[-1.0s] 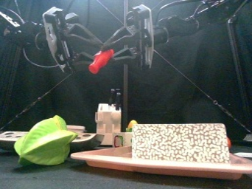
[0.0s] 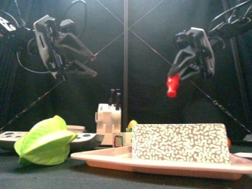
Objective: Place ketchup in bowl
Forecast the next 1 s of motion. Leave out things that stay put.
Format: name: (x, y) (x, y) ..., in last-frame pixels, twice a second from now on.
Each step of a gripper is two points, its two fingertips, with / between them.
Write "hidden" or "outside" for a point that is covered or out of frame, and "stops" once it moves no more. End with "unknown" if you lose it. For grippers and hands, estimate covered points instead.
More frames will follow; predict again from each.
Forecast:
red ketchup bottle: (173, 84) (195, 108) (206, 121)
left gripper: (95, 58)/(96, 74) (86, 72)/(87, 87) (82, 80)/(82, 93)
right gripper: (169, 76)/(179, 80) (189, 101)/(198, 101) (199, 116)/(207, 115)

